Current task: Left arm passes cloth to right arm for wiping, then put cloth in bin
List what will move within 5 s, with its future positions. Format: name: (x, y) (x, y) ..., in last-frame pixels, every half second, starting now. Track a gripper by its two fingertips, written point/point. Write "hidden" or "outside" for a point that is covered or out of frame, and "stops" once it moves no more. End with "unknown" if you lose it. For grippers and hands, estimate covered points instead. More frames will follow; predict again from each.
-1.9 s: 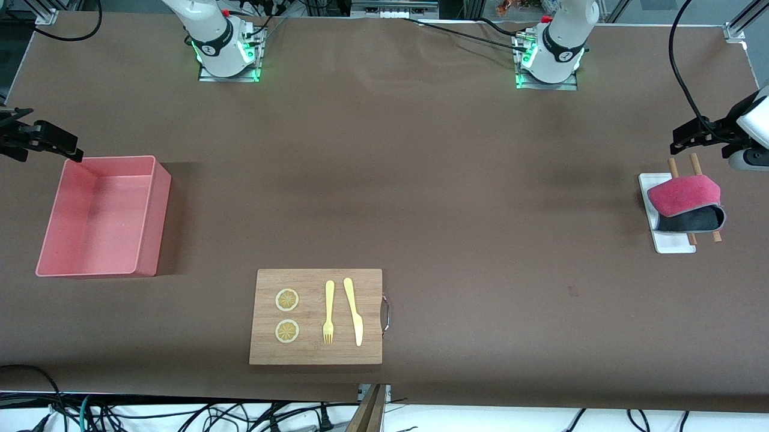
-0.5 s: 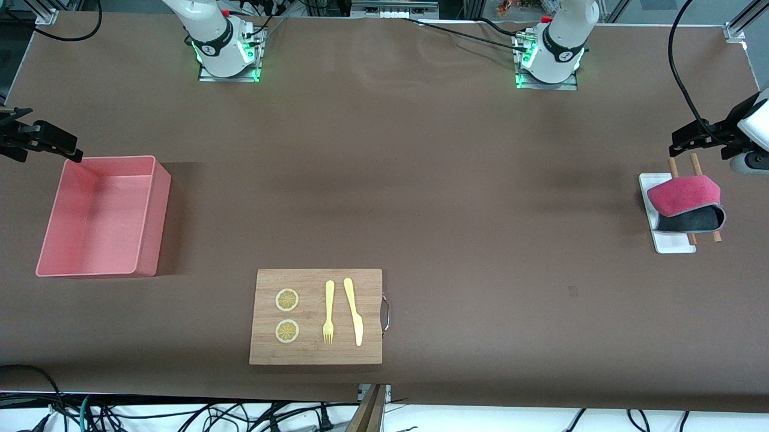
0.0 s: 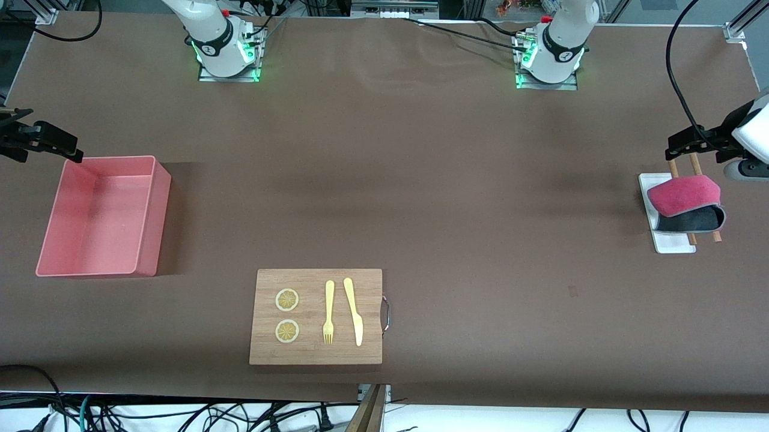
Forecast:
pink and grey cloth: (686, 203) (686, 203) (686, 203) (686, 203) (686, 203) (686, 203) (686, 203) (686, 203) (686, 203) (697, 215) (658, 215)
robot's left gripper: (673, 155)/(721, 157) (672, 157)/(720, 159) (683, 176)/(728, 176) (715, 201)/(756, 208) (714, 199)/(749, 210) (715, 201)/(736, 209) (713, 200)/(733, 209) (719, 203)/(727, 207) (723, 205)/(724, 205) (733, 205)/(734, 205) (673, 205)/(674, 206)
robot's right gripper: (28, 158)/(79, 158) (25, 164)/(76, 165) (25, 164)/(76, 165) (26, 164)/(77, 165) (32, 173)/(82, 174) (30, 173)/(80, 174) (28, 172)/(79, 173) (28, 174)/(79, 174) (33, 186)/(83, 187) (41, 185)/(90, 185) (63, 187)/(110, 186)

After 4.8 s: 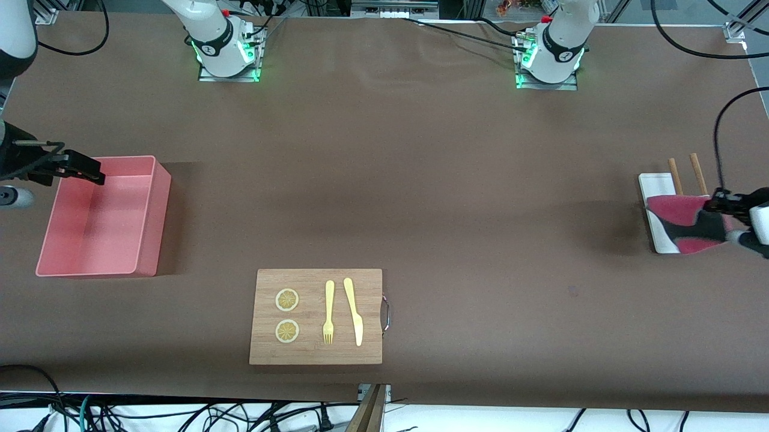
pink and grey cloth: (690, 222) (605, 204) (520, 186) (436, 168) (397, 170) (380, 173) (384, 175) (388, 176) (389, 175) (377, 185) (357, 203)
robot's left gripper: (711, 206)/(712, 206) (621, 193)/(622, 193) (523, 168)/(524, 168) (455, 152)/(456, 152) (405, 152)/(406, 152) (392, 156)/(393, 156) (392, 158)/(393, 158) (394, 160)/(395, 160) (394, 161)/(395, 160) (392, 163)/(397, 159) (410, 181)/(437, 158)
robot's right gripper: (54, 182)/(102, 181) (94, 190)/(137, 192) (189, 200)/(222, 217) (264, 206)/(284, 235) (324, 199)/(337, 232) (346, 190)/(360, 222) (349, 176)/(364, 209) (359, 165)/(373, 194) (376, 174)/(378, 178) (376, 177)/(376, 178) (364, 185)/(365, 186)

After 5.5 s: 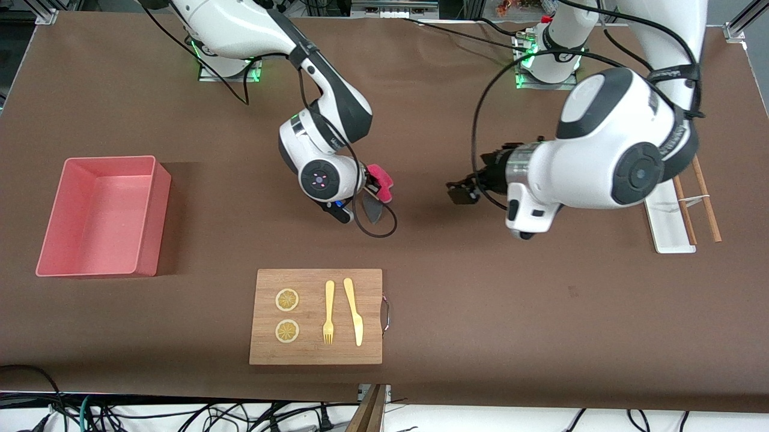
pink and grey cloth: (376, 193) (362, 196) (323, 207) (284, 216) (258, 217) (296, 211) (336, 206) (371, 205) (362, 207) (327, 215) (276, 226)
robot's left gripper: (450, 185)/(481, 159) (539, 192)/(574, 169) (579, 137)/(625, 126) (602, 160)/(646, 158) (626, 172)/(671, 171) (644, 170)/(689, 170) (653, 168)/(700, 167) (633, 162)/(679, 163) (624, 159)/(675, 163) (627, 158)/(680, 161) (631, 161)/(684, 163)
robot's right gripper: (365, 174)/(365, 175) (335, 194)/(336, 195) (282, 219)/(282, 219) (244, 221)/(244, 222) (215, 223)/(216, 223) (258, 220)/(259, 220) (336, 214)/(337, 214) (372, 211)/(372, 211) (356, 222)/(357, 222) (296, 237)/(297, 237) (247, 235)/(247, 235)

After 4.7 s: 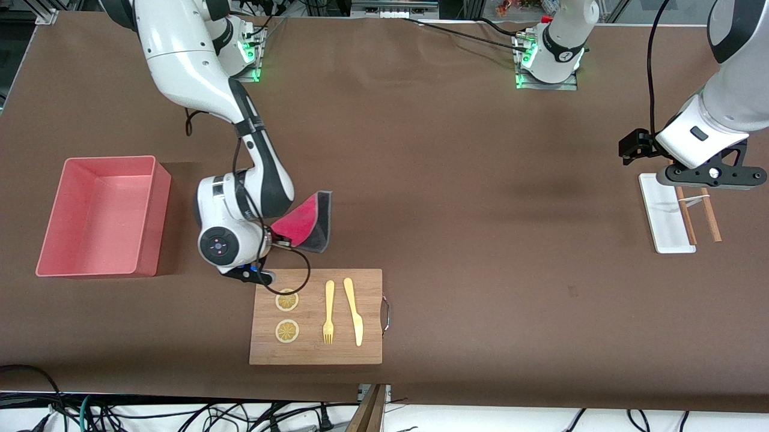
pink and grey cloth: (305, 223) (250, 229) (165, 199) (101, 190) (98, 200) (112, 205) (120, 204) stops
robot's right gripper: (273, 237)/(273, 237) (226, 230)/(226, 230) (133, 196)/(134, 196) (67, 180)/(67, 180) (61, 194)/(62, 194) (85, 205)/(88, 204) (72, 214)/(98, 208) (66, 209)/(105, 207) (86, 171)/(129, 176) (43, 135)/(92, 142) (51, 128)/(99, 134)

